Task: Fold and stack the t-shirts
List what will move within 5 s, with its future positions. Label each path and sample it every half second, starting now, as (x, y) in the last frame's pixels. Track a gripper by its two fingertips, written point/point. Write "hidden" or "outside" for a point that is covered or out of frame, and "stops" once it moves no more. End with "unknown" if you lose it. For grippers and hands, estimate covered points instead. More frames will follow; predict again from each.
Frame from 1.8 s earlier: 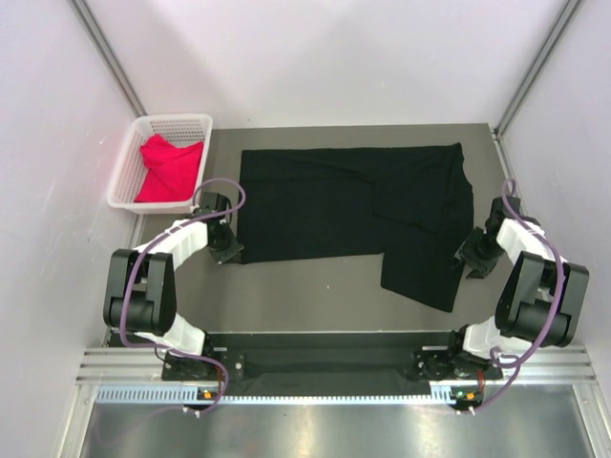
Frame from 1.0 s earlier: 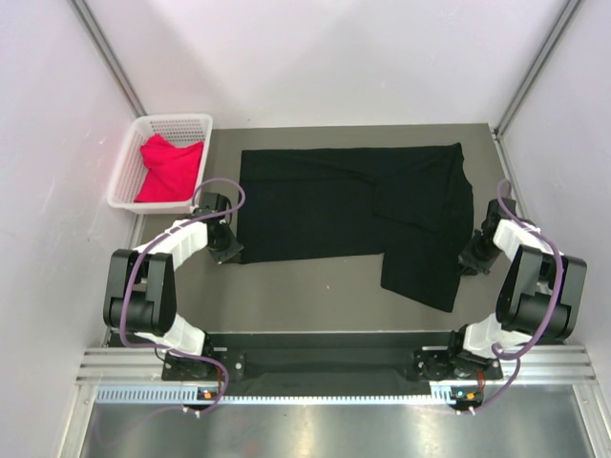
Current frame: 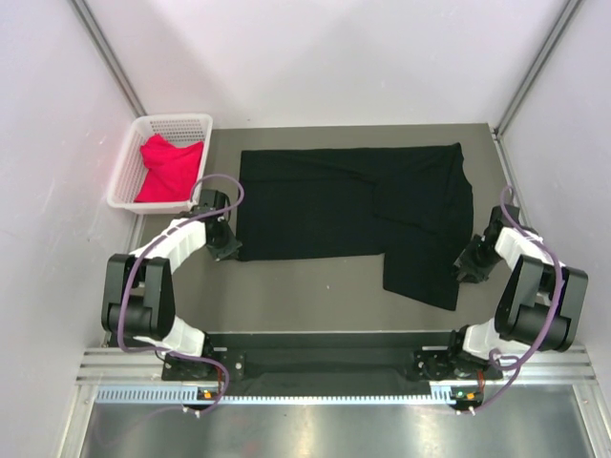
black t-shirt: (366, 213) (366, 213) (366, 213) (366, 213) (365, 211) (364, 208) (364, 205) (362, 198) (359, 190) (357, 182) (355, 180)
robot's left gripper: (235, 256)/(235, 256) (235, 258)/(235, 258) (235, 258)/(235, 258) (235, 258)/(235, 258) (235, 258)/(235, 258) (233, 255)/(233, 255) (231, 249)/(231, 249) (230, 211)/(230, 211) (238, 182)/(238, 182) stops
robot's right gripper: (455, 274)/(462, 280) (451, 270)/(463, 279) (462, 271)/(471, 277) (448, 265)/(463, 274) (455, 266)/(457, 267) (459, 262)/(459, 262) (472, 247)/(472, 248) (474, 207)/(475, 207) (466, 184)/(467, 185) (458, 177)/(458, 178) (455, 172)/(455, 173)

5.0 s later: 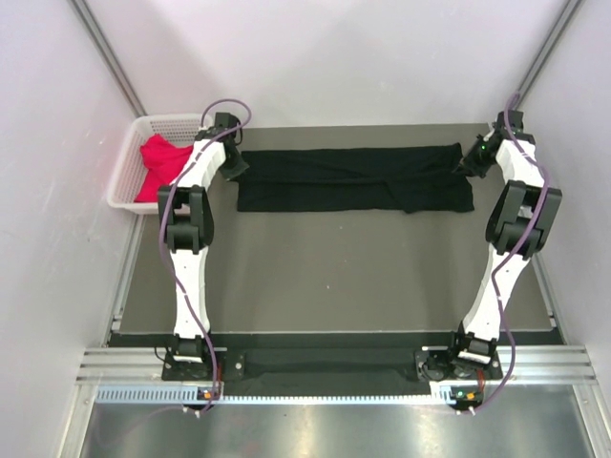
robot's left gripper: (238, 181)/(238, 181) (240, 181)/(240, 181) (224, 173)/(245, 160) (253, 198)/(266, 191) (254, 205)/(260, 202) (253, 205)/(259, 203) (253, 205)/(259, 203) (253, 205)/(259, 203) (252, 206)/(258, 203) (249, 207)/(258, 204) (245, 208)/(259, 204)
robot's right gripper: (454, 173)/(454, 173) (452, 170)/(453, 171) (450, 146)/(464, 160) (444, 174)/(456, 184) (408, 201)/(420, 215) (406, 200)/(414, 212) (407, 203)/(408, 205) (406, 178)/(407, 179) (390, 144)/(398, 153) (405, 153)/(418, 161) (420, 177)/(438, 184)

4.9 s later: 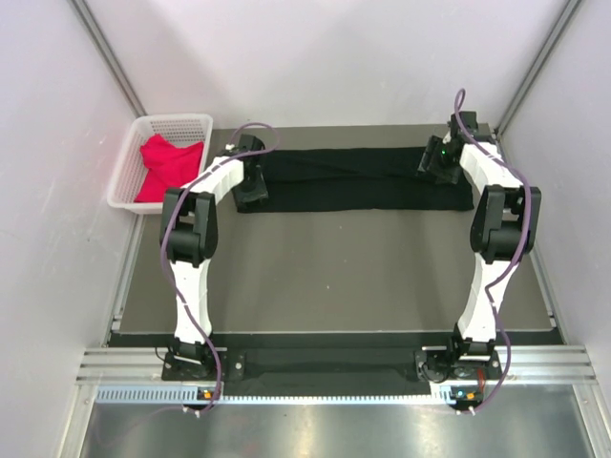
black t-shirt: (355, 179) (355, 179) (352, 185) (351, 195) (351, 196) (355, 195) (358, 194) (358, 194) (358, 194) (357, 194) (357, 208)
robot's left gripper: (246, 208)/(260, 204) (244, 212)/(259, 208) (245, 231)/(260, 227) (253, 262)/(270, 260) (247, 257)/(266, 254) (237, 241)/(259, 236) (237, 228)/(260, 220) (263, 251)/(281, 244) (260, 264)/(278, 256) (270, 264)/(270, 264) (279, 293)/(279, 293)
robot's right gripper: (419, 175)/(436, 182) (423, 188)/(442, 194) (439, 191)/(458, 201) (446, 210)/(461, 226) (451, 193)/(462, 208) (463, 176)/(463, 177) (462, 166)/(476, 181) (429, 174)/(444, 186) (417, 194)/(431, 206) (407, 193)/(422, 203) (406, 159)/(422, 170)

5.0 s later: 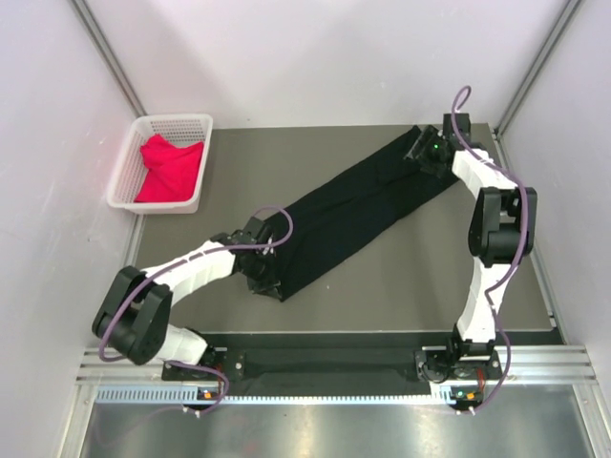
black t-shirt: (357, 209) (349, 219) stops
robot's left gripper: (280, 296)/(280, 296) (274, 307)/(297, 304) (268, 275)/(291, 272) (261, 270)/(283, 266) (258, 269)/(279, 263) (257, 268)/(278, 262) (257, 268)/(278, 261) (255, 266)/(276, 259) (254, 265)/(274, 257) (252, 264)/(272, 255) (252, 263)/(271, 253)
robot's right gripper: (405, 158)/(420, 168) (367, 157)/(379, 159) (369, 155)/(376, 155) (370, 164)/(378, 164) (370, 169)/(376, 168) (374, 169)/(375, 169) (371, 168)/(372, 168) (356, 170)/(358, 170) (356, 173)/(358, 173) (356, 161)/(359, 161) (351, 166)/(357, 166)

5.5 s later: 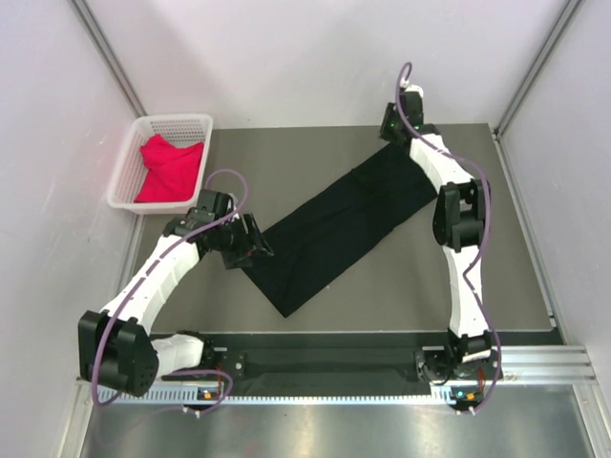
robot's right gripper: (379, 133)/(387, 134) (396, 143)/(403, 146) (398, 145)/(401, 147) (398, 146)/(399, 147) (398, 142)/(399, 143) (395, 137)/(397, 138) (394, 135)/(401, 139) (363, 145)/(374, 146) (348, 169)/(358, 168) (349, 164)/(358, 163) (349, 170)/(357, 169)

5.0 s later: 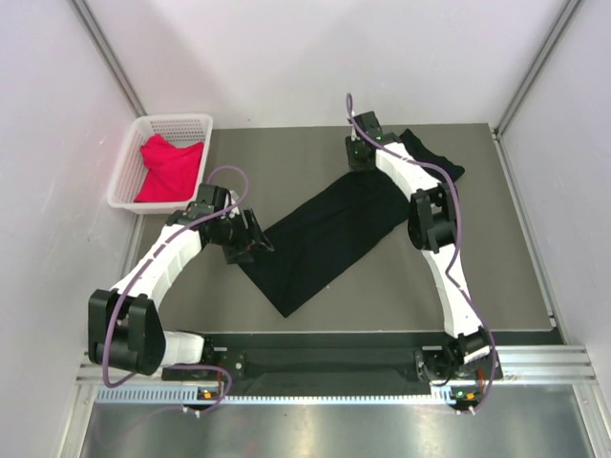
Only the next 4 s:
robot's right gripper: (349, 170)/(356, 169) (352, 168)/(353, 168) (378, 168)/(378, 169) (388, 195)/(392, 199) (386, 126)/(398, 130) (380, 166)/(392, 167) (385, 164)/(394, 164) (386, 165)/(395, 165) (392, 167)/(396, 167)

